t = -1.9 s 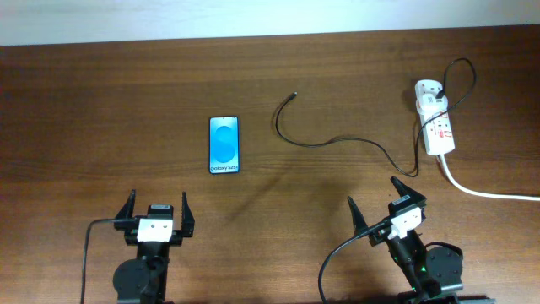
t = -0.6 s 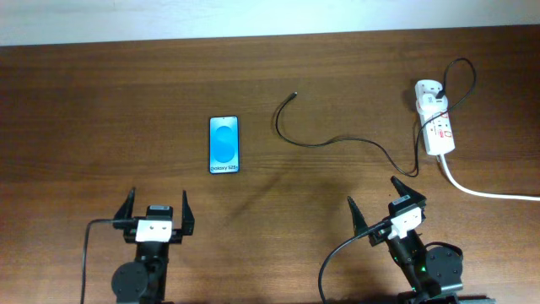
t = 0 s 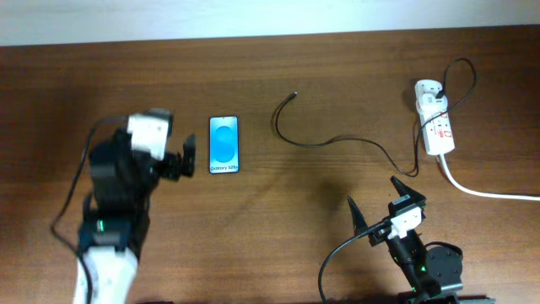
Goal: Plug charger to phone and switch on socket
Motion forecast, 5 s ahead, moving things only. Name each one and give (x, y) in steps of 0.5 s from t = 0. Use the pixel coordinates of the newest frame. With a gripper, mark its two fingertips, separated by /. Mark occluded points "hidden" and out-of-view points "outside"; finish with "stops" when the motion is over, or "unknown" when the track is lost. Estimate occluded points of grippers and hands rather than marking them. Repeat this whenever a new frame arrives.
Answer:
blue-screen Galaxy phone: (224, 144) (224, 144) (224, 144) (225, 144) (225, 137) (229, 139) (236, 127) (241, 112) (242, 110) (242, 111) (250, 128)
robot's left gripper: (146, 128)/(192, 137) (206, 119)/(240, 125) (204, 144)/(240, 140) (211, 144)/(241, 141) (212, 138)/(241, 136) (219, 131)/(247, 125) (225, 137)/(238, 108) (238, 121)/(243, 87) (238, 120)/(243, 87) (237, 122)/(243, 89) (242, 143)/(257, 115)
robot's right gripper: (350, 197)/(391, 178) (350, 197)/(391, 178) (350, 197)/(391, 178) (350, 197)/(391, 178) (350, 197)/(391, 178) (350, 197)/(391, 178) (350, 197)/(391, 178) (351, 196)/(391, 178) (363, 165)/(391, 177) (336, 156)/(363, 167) (301, 146)/(324, 153)

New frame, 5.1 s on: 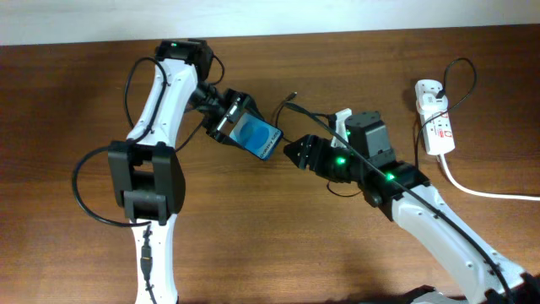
blue-screen Galaxy phone: (251, 133) (258, 146) (271, 145) (308, 82) (318, 59) (302, 57) (254, 60) (208, 88) (208, 88) (208, 88) (224, 89)
robot's left gripper: (245, 146)/(261, 120) (256, 155)/(274, 131) (266, 142)/(266, 142) (300, 78)/(305, 63) (305, 59)/(311, 45) (310, 54)/(311, 52) (215, 53)/(215, 53) (208, 79)/(208, 78) (208, 79)/(208, 78) (208, 79)/(208, 79) (236, 86)/(236, 86)
robot's right gripper: (286, 150)/(306, 159) (273, 148)/(282, 154) (276, 151)/(276, 152) (353, 74)/(354, 75) (315, 75)/(315, 75) (315, 72)/(314, 79) (293, 109)/(311, 125) (278, 87)/(298, 92) (283, 97)/(291, 102) (276, 113)/(276, 113) (306, 86)/(306, 86)

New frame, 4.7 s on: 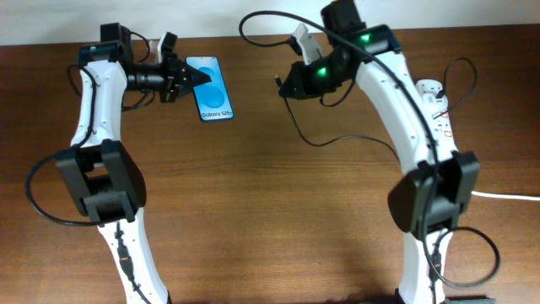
blue-screen Galaxy phone: (209, 89) (237, 90) (258, 91) (259, 90) (266, 94) (266, 91) (264, 90) stops
black charger cable: (380, 141) (393, 150) (399, 156) (384, 154) stops
robot's left gripper: (209, 79)/(209, 79) (256, 90)/(256, 90) (260, 77)/(260, 77) (259, 79)/(260, 79) (268, 85)/(268, 84) (269, 80)/(269, 80) (262, 77)/(262, 76) stops
robot's right gripper: (282, 93)/(282, 93) (334, 119)/(334, 119) (294, 159)/(294, 158) (267, 150)/(267, 150) (261, 154)/(262, 154) (265, 150)/(265, 150) (267, 147)/(268, 147) (267, 147)/(268, 147) (266, 148)/(266, 148) (266, 147)/(267, 147) (263, 143)/(263, 143)

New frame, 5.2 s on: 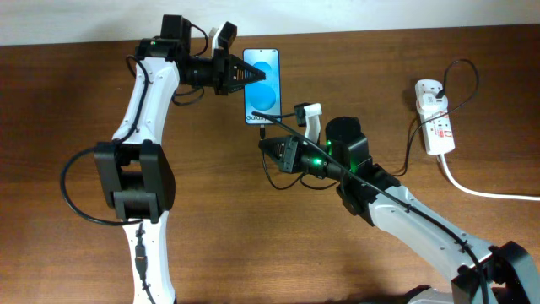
blue-screen Galaxy phone: (262, 86) (267, 87) (263, 88) (261, 89) (265, 88) (268, 87) (269, 87) (273, 88) stops
robot's left gripper: (264, 76)/(264, 76) (270, 77)/(270, 76) (265, 77)/(265, 77) (262, 77)/(262, 76) (269, 78)/(269, 78) (270, 75)/(270, 75) (270, 75)/(270, 75) (277, 78)/(277, 78) stops
robot's right gripper: (263, 143)/(263, 143) (263, 143)/(263, 143) (267, 136)/(268, 136) (264, 150)/(264, 150) (266, 151)/(266, 151) (268, 144)/(269, 144) (270, 150)/(270, 150) stops

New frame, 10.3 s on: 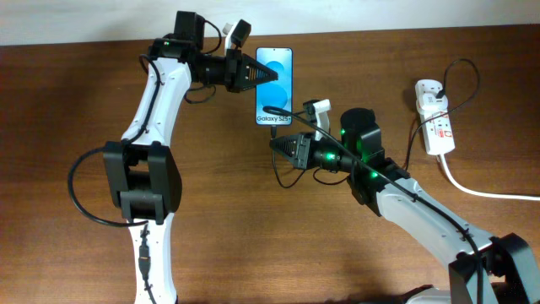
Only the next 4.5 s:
blue-screen Galaxy phone: (273, 86) (269, 93) (262, 112) (260, 126) (257, 129) stops
black charger cable: (386, 153) (383, 154) (379, 158) (378, 161) stops
robot's left gripper: (276, 76)/(276, 76) (277, 80)/(278, 79) (263, 111)/(264, 111) (258, 122)/(267, 118) (243, 123)/(259, 119) (218, 107)/(236, 104) (186, 49)/(229, 49) stops
robot's right gripper: (273, 142)/(273, 142) (276, 141)/(285, 141) (286, 155)/(305, 159) (288, 153)/(308, 158) (287, 153)/(308, 158) (292, 159)/(317, 164) (375, 117)/(407, 130) (457, 116)/(486, 140) (446, 118)/(474, 141) (448, 113)/(475, 137)

